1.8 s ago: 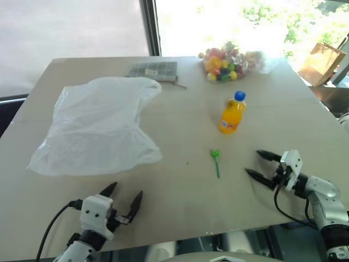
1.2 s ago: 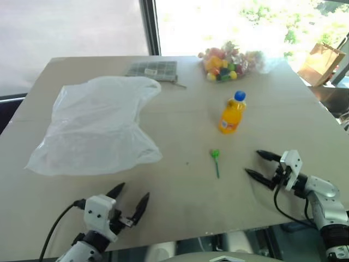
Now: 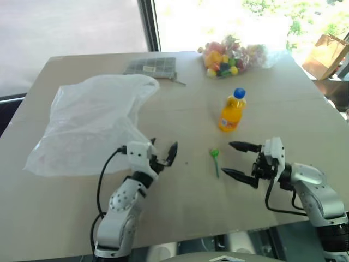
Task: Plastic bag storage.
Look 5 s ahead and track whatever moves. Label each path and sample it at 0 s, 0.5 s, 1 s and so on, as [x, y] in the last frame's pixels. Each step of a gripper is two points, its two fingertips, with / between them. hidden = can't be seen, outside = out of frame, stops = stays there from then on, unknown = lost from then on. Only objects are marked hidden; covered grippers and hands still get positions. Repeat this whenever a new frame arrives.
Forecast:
white plastic bag: [94, 127] [93, 132] [91, 136] [93, 143] [93, 148] [93, 149] stops
orange drink bottle with blue cap: [232, 112] [231, 112] [231, 112] [227, 111] [225, 110] [224, 109] [223, 109] [221, 108] [217, 112] [190, 127] [169, 135]
left gripper: [155, 138]/[177, 142] [155, 149]/[162, 151] [148, 160]/[150, 161] [156, 169]/[158, 171] [161, 174]/[163, 175] [160, 174]/[163, 176] [161, 175]/[164, 177] [162, 176]/[165, 178] [162, 177]/[165, 179] [163, 173]/[165, 175] [167, 173]/[169, 174]
right gripper: [221, 169]/[228, 143] [212, 170]/[220, 148] [208, 161]/[213, 152] [157, 142]/[159, 136] [152, 146]/[157, 132] [190, 155]/[197, 137] [201, 140]/[211, 125] [212, 126]/[225, 112] [206, 122]/[219, 111] [179, 133]/[186, 126] [159, 135]/[164, 130]

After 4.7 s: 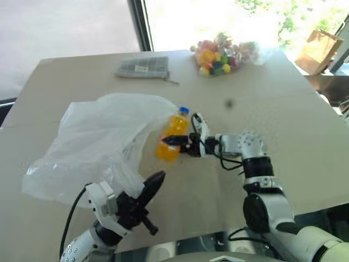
white plastic bag: [95, 150] [94, 152] [93, 154] [91, 156] [91, 156] [91, 155] [96, 150] [113, 139] [133, 130] [148, 125] [165, 114]
orange drink bottle with blue cap: [173, 136] [167, 135] [161, 134] [156, 133] [158, 133] [160, 134] [162, 133] [165, 132] [169, 135] [180, 136] [185, 124]
left gripper: [163, 171]/[165, 172] [167, 173]/[169, 174] [167, 172]/[170, 174] [168, 171]/[171, 173] [170, 171]/[173, 173] [171, 172]/[173, 174] [170, 171]/[172, 172] [168, 170]/[171, 171] [169, 174]/[171, 175] [179, 166]/[182, 167] [182, 138]/[184, 139]
right gripper: [162, 140]/[165, 136] [157, 132]/[163, 126] [153, 124]/[162, 115] [148, 116]/[160, 104] [148, 111]/[157, 100] [150, 102]/[155, 97] [160, 100]/[162, 98] [182, 104]/[184, 102] [201, 113]/[203, 111] [202, 138]/[203, 136] [196, 138]/[198, 136]

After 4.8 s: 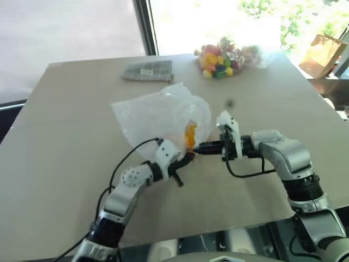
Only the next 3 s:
white plastic bag: [161, 121] [170, 104] [173, 90] [175, 63] [165, 58] [144, 75] [136, 89]
orange drink bottle with blue cap: [189, 133] [180, 112] [174, 101] [178, 96] [177, 97] [169, 101] [165, 99]
left gripper: [193, 153]/[195, 154] [165, 115]/[167, 116] [147, 79]/[149, 80] [121, 26]/[123, 26] [96, 27]/[98, 27] [78, 71]/[81, 72] [69, 118]/[71, 120]
right gripper: [193, 151]/[194, 148] [202, 120]/[203, 118] [222, 80]/[223, 78] [251, 24]/[252, 24] [260, 27]/[262, 26] [257, 71]/[258, 69] [245, 104]/[246, 102]

